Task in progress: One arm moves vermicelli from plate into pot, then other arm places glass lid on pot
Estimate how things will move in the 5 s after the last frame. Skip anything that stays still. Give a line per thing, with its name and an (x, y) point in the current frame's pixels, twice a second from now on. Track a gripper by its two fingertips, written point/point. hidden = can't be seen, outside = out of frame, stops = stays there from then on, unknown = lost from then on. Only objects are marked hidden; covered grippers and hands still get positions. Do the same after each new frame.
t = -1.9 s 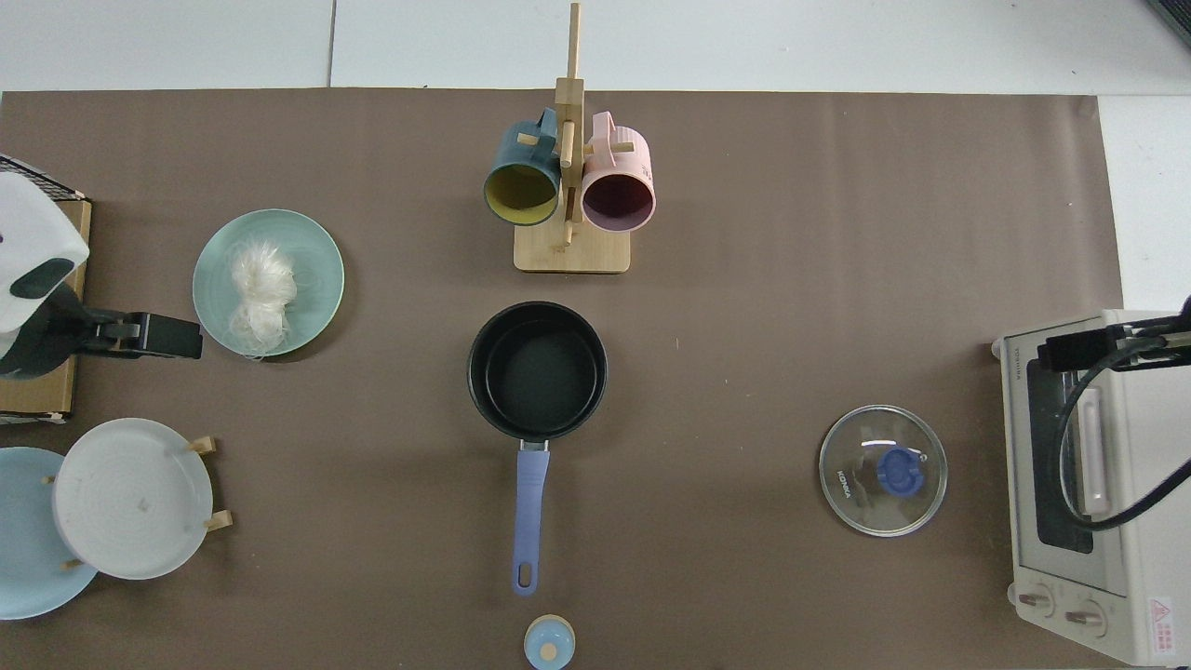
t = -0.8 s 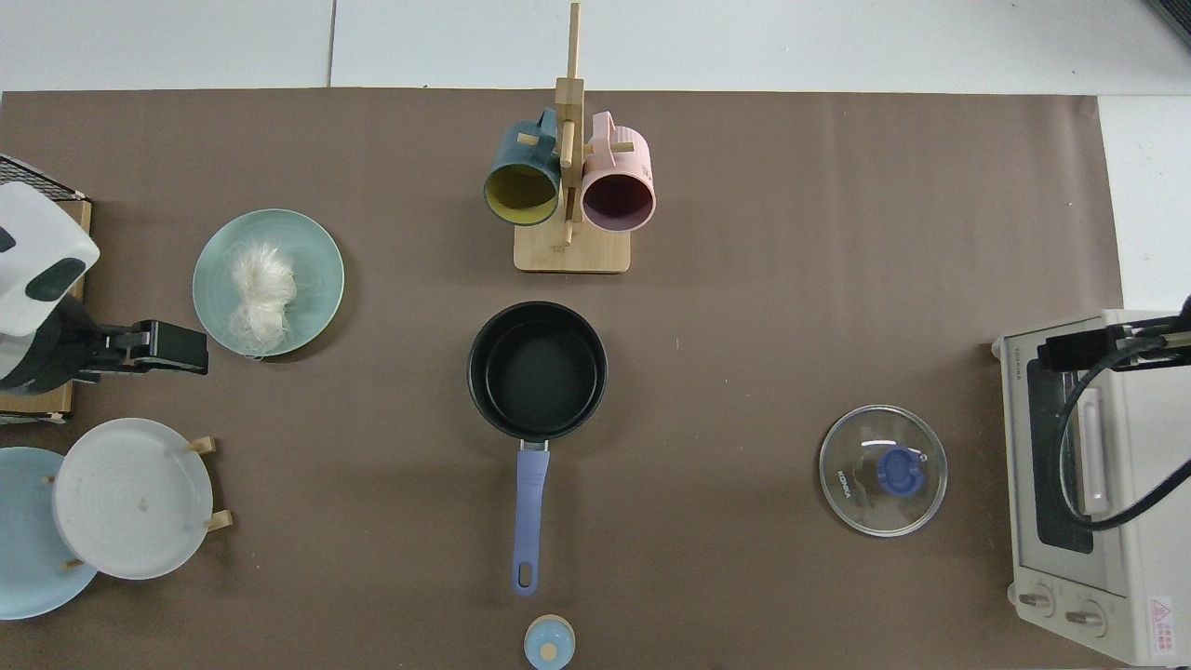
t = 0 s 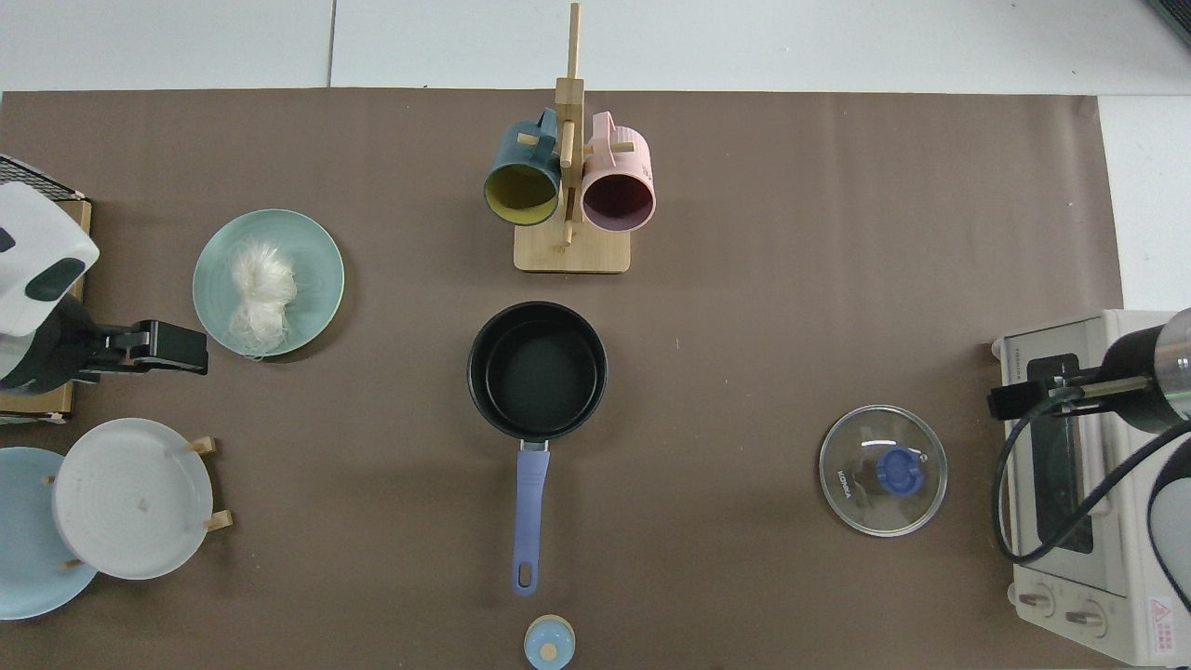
white vermicelli bundle: (262, 296) (262, 296) (262, 296) (262, 299) (262, 306) (264, 309) (397, 341) (519, 384) (538, 395) (549, 401) (547, 385)
glass lid with blue knob: (882, 469) (882, 469) (882, 469) (882, 469) (882, 469) (884, 469) (900, 445) (924, 433) (928, 433) (909, 446) (858, 433)
robot's left gripper: (200, 363)/(99, 371) (239, 256)/(153, 264) (283, 241)/(212, 251) (287, 256)/(219, 270) (295, 270)/(243, 283) (287, 265)/(253, 273) (396, 281)/(360, 295) (550, 339)/(517, 351) (568, 357)/(538, 368) (567, 360)/(535, 371) (559, 316)/(495, 341)
robot's right gripper: (1063, 403)/(975, 414) (990, 434)/(914, 446) (956, 454)/(885, 466) (943, 469)/(875, 481) (930, 469)/(865, 480) (911, 465)/(872, 471) (920, 445)/(887, 452) (947, 423)/(911, 431) (944, 441)/(908, 448) (925, 440)/(889, 448) (916, 419)/(879, 427)

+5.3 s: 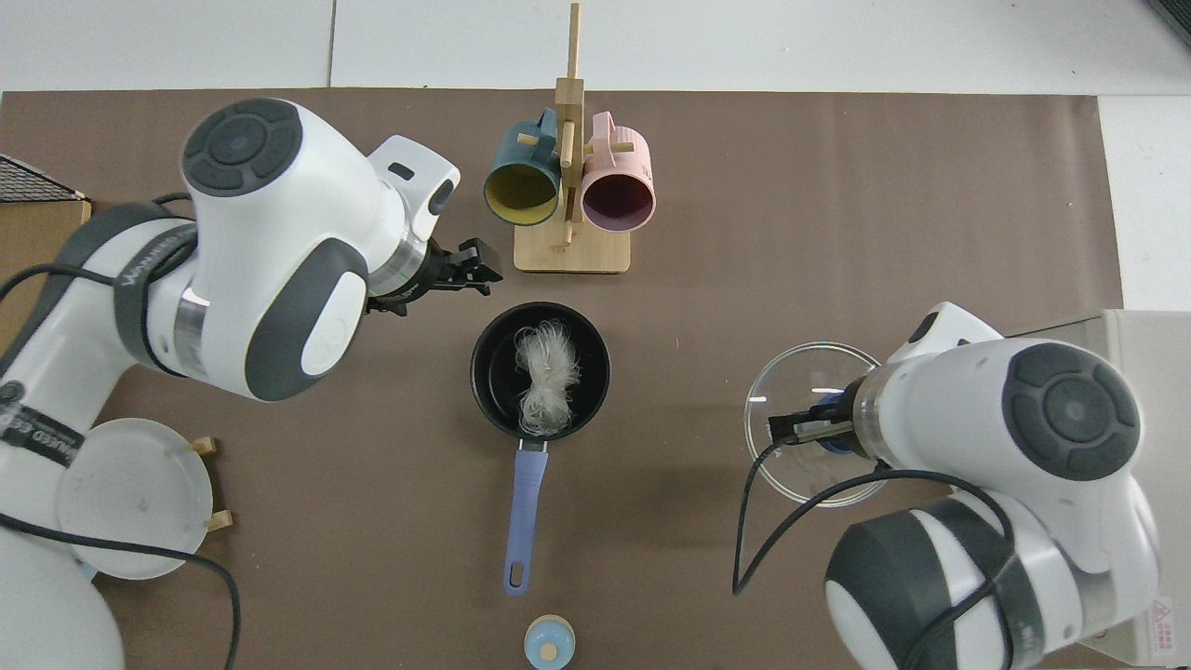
glass lid with blue knob: (826, 423) (647, 419) (589, 412) (551, 390) (537, 374) stops
robot's left gripper: (490, 289)/(416, 309) (232, 311)/(135, 308) (183, 322)/(86, 317) (194, 314)/(99, 308) (200, 306)/(103, 308) (202, 306)/(106, 307) (192, 305)/(96, 308) stops
robot's right gripper: (852, 415)/(814, 422) (679, 412)/(640, 411) (576, 396)/(540, 390) (561, 372)/(526, 365) (559, 369)/(525, 363) (558, 367)/(525, 361) (558, 367)/(524, 360) (561, 365)/(523, 358) (581, 361)/(511, 345) (584, 347)/(508, 329) (682, 323)/(594, 304)

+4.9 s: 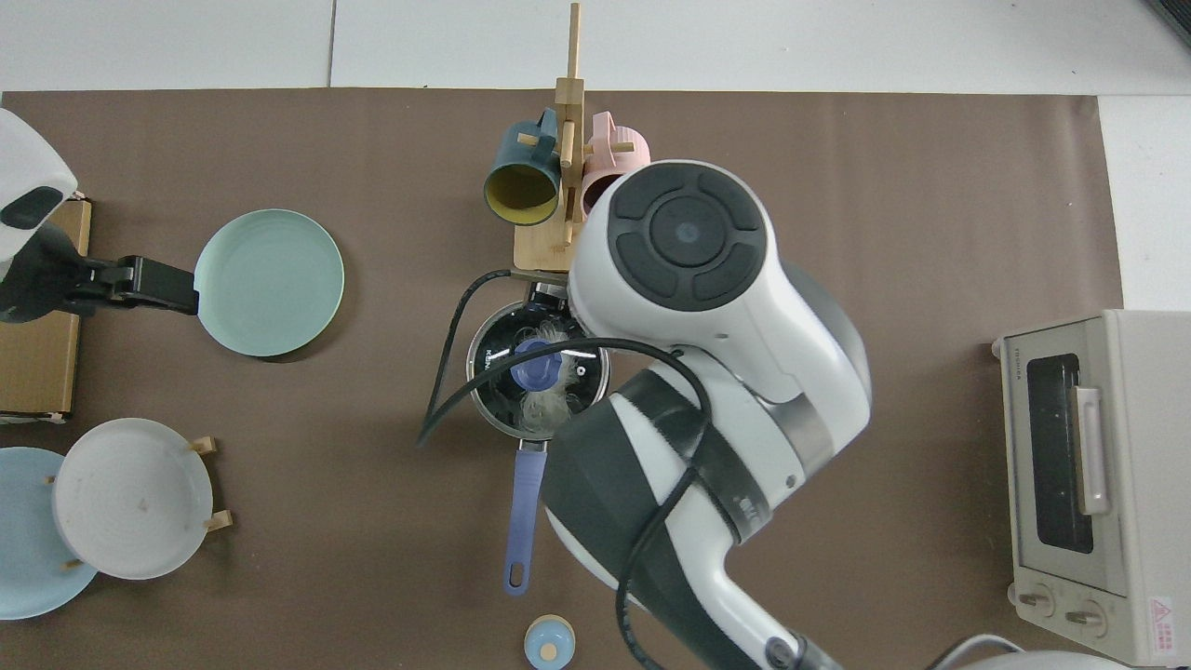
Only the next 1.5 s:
robot's right gripper: (650, 328)/(564, 307) (838, 314)/(744, 313) (1043, 296)/(944, 308) (1163, 316)/(1060, 318)

